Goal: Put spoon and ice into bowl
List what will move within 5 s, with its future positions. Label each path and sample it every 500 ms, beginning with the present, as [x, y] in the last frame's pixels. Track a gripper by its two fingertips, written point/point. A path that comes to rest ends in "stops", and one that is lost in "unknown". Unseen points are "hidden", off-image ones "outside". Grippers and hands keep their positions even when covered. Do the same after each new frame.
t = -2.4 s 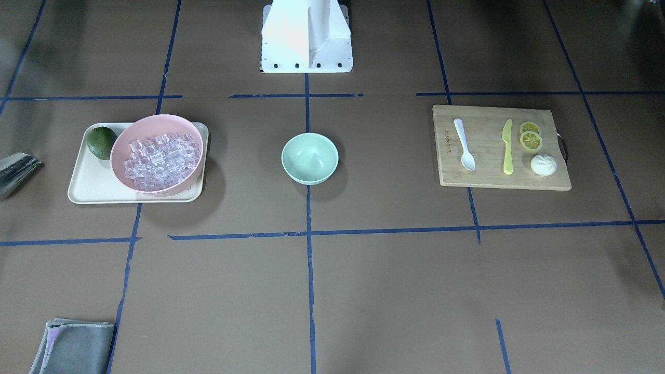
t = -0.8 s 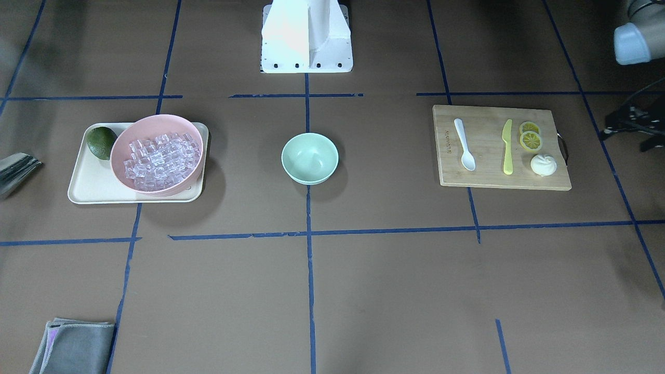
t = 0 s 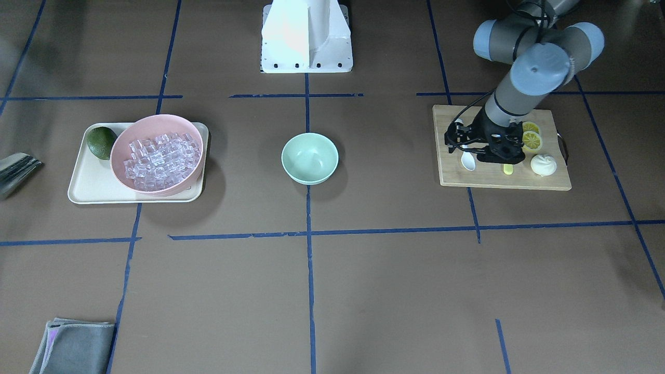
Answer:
white plastic spoon: [464, 146] [464, 146] [464, 146] [464, 146] [464, 146] [457, 143] [443, 136] [429, 129] [404, 128] [366, 131] [329, 135]
robot's left gripper: [486, 153]/[452, 151] [479, 150]/[446, 148] [479, 146]/[449, 146] [478, 146]/[451, 146] [476, 147]/[454, 147] [472, 147]/[460, 147] [468, 145]/[464, 145] [451, 132]/[446, 132] [393, 126]/[388, 125] [340, 134]/[335, 133] [314, 140]/[309, 139]

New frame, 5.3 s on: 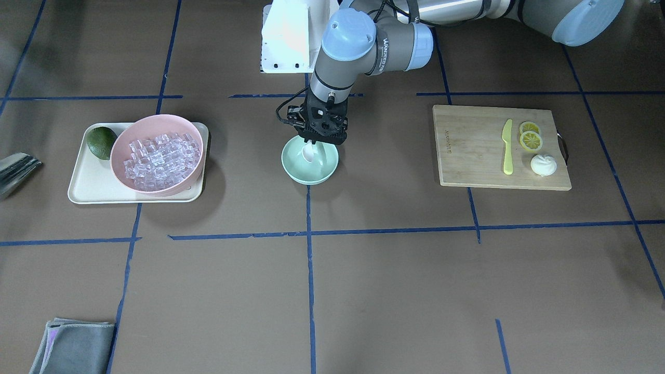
white plastic spoon: [308, 137] [308, 144] [309, 151] stops
clear ice cube: [159, 158] [159, 158] [159, 158] [159, 158] [159, 158] [159, 158] [159, 158] [159, 158] [159, 158] [180, 155] [234, 148]
robot's left gripper: [312, 141]/[307, 140] [314, 151]/[306, 150] [319, 155]/[297, 150] [366, 159]/[343, 155] [440, 171]/[413, 164] [478, 174]/[450, 166] stops
robot's right gripper: outside outside outside [17, 178]/outside [93, 167]/[58, 174] [162, 147]/[124, 151] [180, 150]/[144, 155] [176, 156]/[142, 162] [169, 161]/[154, 164] [185, 155]/[173, 158] [255, 138]/[244, 141]

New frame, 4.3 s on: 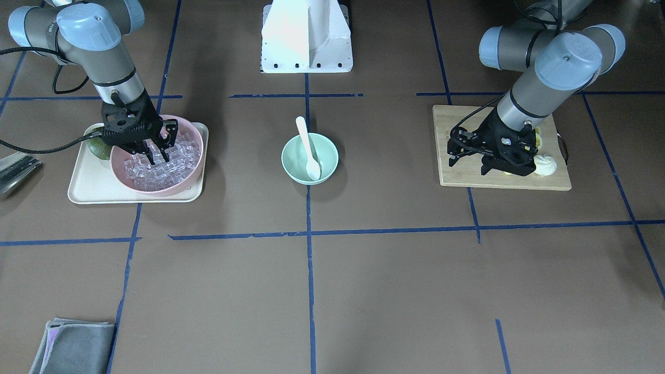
clear ice cube: [159, 158] [213, 150] [268, 143] [299, 145] [307, 156] [311, 170] stops
robot's left gripper: [480, 172]/[451, 164] [480, 170]/[450, 162] [481, 170]/[450, 162] [481, 170]/[449, 161] [483, 166]/[451, 157] [484, 165]/[452, 156] [492, 167]/[459, 158] [566, 174]/[531, 163] outside/[638, 156] outside outside
robot's right gripper: [171, 159]/[160, 161] [225, 145]/[214, 148] [294, 139]/[283, 141] [310, 150]/[300, 151] [316, 157]/[305, 158] [326, 153]/[297, 156] [296, 145]/[260, 150] [192, 139]/[153, 146] [64, 145]/[20, 156] outside outside

